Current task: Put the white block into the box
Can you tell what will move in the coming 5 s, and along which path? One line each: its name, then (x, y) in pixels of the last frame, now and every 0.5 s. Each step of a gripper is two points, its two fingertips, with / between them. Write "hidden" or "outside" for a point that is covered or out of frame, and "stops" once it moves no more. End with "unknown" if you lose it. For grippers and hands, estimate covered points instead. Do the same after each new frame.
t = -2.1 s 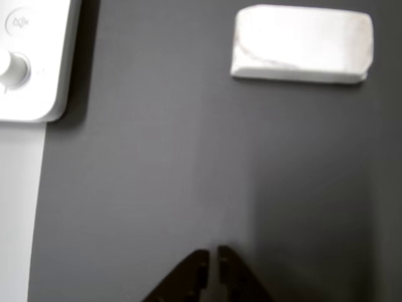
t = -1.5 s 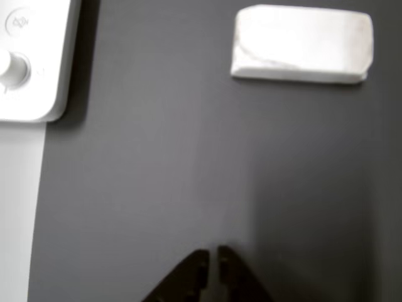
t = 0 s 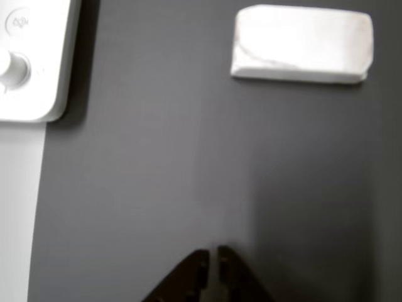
white block: (301, 44) (292, 37) (268, 59) (220, 126) (199, 194) (203, 209) (211, 200) (212, 199) (207, 200) (198, 200) (184, 193)
black gripper: (203, 251)/(223, 247) (203, 251)/(223, 247) (203, 251)/(224, 247) (203, 251)/(224, 247) (203, 252)/(224, 248) (203, 252)/(224, 249) (203, 252)/(224, 249) (203, 252)/(224, 249) (203, 252)/(224, 249) (172, 248)/(223, 247) (103, 251)/(223, 247)

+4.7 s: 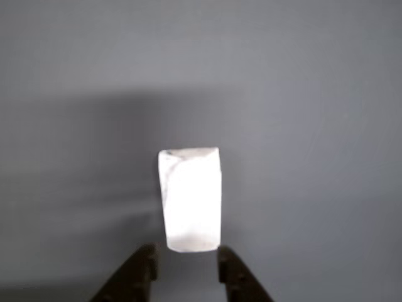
white block: (191, 199) (179, 189) (170, 207) (164, 223) (165, 233) (155, 245) (167, 254) (176, 254) (179, 253) (182, 252) (184, 252)
black gripper: (151, 245)/(223, 247) (70, 254)/(222, 247) (70, 254)/(223, 247) (71, 253)/(224, 247) (71, 254)/(223, 247) (41, 261)/(222, 247) (64, 253)/(221, 245) (125, 244)/(224, 246) (134, 244)/(225, 246) (139, 244)/(227, 247) (142, 245)/(228, 247)

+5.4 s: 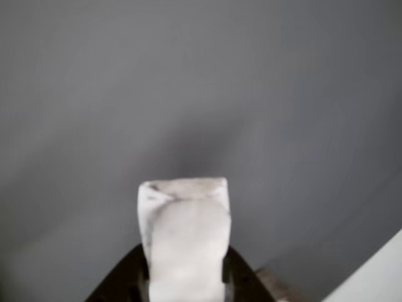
white block: (185, 251) (185, 251) (185, 251) (185, 251) (185, 251) (185, 251) (182, 251) (168, 248) (152, 234) (162, 212) (229, 198)
black gripper: (144, 245)/(229, 247) (144, 245)/(229, 247) (144, 245)/(228, 247) (144, 245)/(228, 247) (143, 245)/(228, 247) (143, 245)/(228, 247) (139, 245)/(227, 247) (93, 252)/(223, 247) (35, 263)/(222, 247) (41, 262)/(222, 247) (99, 252)/(222, 247)

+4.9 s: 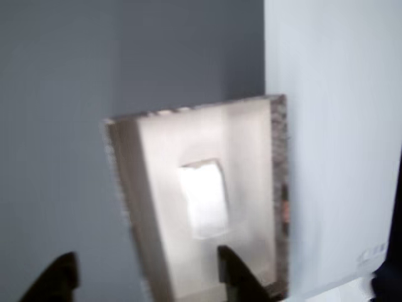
white block: (204, 199) (303, 195) hidden hidden hidden hidden hidden hidden hidden hidden hidden
black gripper: (71, 254)/(222, 247) (186, 248)/(223, 247) (203, 251)/(224, 247) stops

